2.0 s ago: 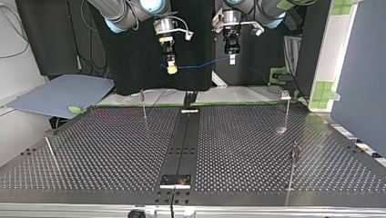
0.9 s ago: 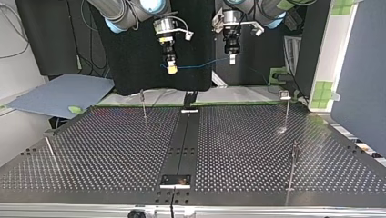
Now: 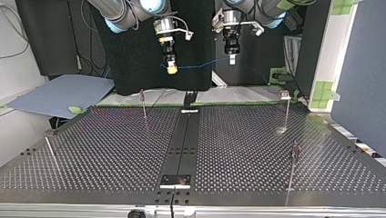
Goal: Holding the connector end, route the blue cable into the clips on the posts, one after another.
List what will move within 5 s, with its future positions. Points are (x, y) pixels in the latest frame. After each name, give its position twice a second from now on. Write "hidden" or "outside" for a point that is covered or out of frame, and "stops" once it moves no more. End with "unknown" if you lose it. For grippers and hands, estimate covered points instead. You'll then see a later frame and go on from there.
blue cable: (216, 60) (216, 60) (216, 60) (216, 60) (216, 60) (216, 60) (216, 60) (217, 58) (218, 56) (219, 54) (220, 53)
robot's left gripper: (232, 63) (232, 63) (232, 63) (232, 63) (232, 63) (232, 63) (232, 63) (232, 63) (232, 63) (230, 51) (230, 48)
robot's right gripper: (173, 69) (173, 69) (173, 69) (173, 69) (173, 69) (173, 69) (173, 69) (173, 69) (173, 69) (182, 62) (180, 54)

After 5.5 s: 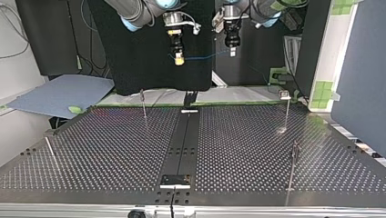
blue cable: (222, 53) (227, 58) (232, 69) (239, 79) (249, 89) (258, 99) (268, 111) (276, 122) (281, 132) (285, 138) (285, 140)
robot's left gripper: (233, 54) (241, 59) (246, 73) (257, 84) (272, 91) (286, 102) (298, 118) (303, 129) (314, 140) (316, 152) (318, 155)
robot's right gripper: (180, 60) (188, 71) (189, 79) (191, 87) (198, 100) (202, 109) (211, 115) (216, 129) (221, 134) (223, 139) (223, 139)

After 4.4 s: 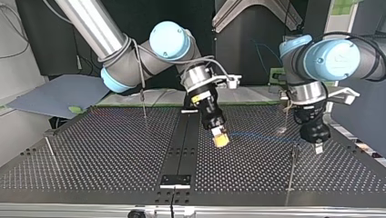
blue cable: (285, 137) (285, 139) (285, 145) (284, 148) (283, 149) (283, 150) (282, 151) (281, 151) stops
robot's left gripper: (320, 151) (315, 153) (313, 158) (319, 165) (317, 173) (317, 172) (318, 170) (324, 168) (307, 149) (299, 127) (306, 129)
robot's right gripper: (222, 138) (223, 139) (222, 141) (215, 146) (212, 156) (208, 161) (202, 163) stops

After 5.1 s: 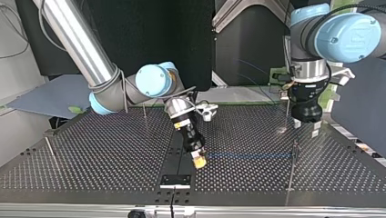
robot's left gripper: (308, 130) (300, 128) (296, 129) (295, 129) (301, 128) (301, 128) (285, 130) (272, 145) (274, 163) stops

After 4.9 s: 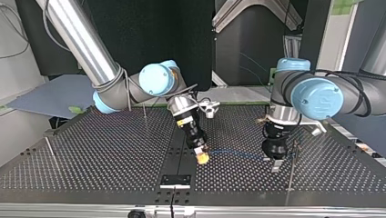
blue cable: (280, 157) (280, 157) (280, 156) (279, 154) (277, 151) (274, 145) (273, 140) (270, 140) (266, 136) (264, 134) (261, 133)
robot's left gripper: (272, 164) (274, 164) (272, 164) (271, 162) (267, 158) (254, 149) (242, 137) (232, 129) (225, 123) (212, 113) (204, 102)
robot's right gripper: (204, 155) (204, 155) (204, 155) (204, 155) (202, 154) (199, 147) (196, 136) (190, 125) (184, 116) (174, 108) (167, 97)

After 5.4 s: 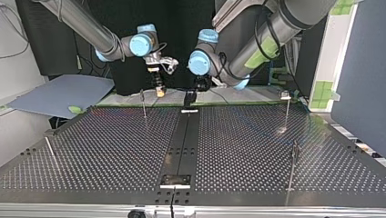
blue cable: (259, 131) (257, 129) (256, 128) (254, 127) (251, 126) (249, 124) (247, 123) stops
robot's left gripper: (199, 93) (193, 88) (189, 79) (186, 77) (179, 73) (174, 74) (163, 83) (159, 86) (159, 86) (160, 87) (157, 92)
robot's right gripper: (162, 91) (159, 87) (154, 79) (150, 75) (145, 76) (136, 77) (133, 78) (131, 78) (124, 80) (130, 80) (130, 83)

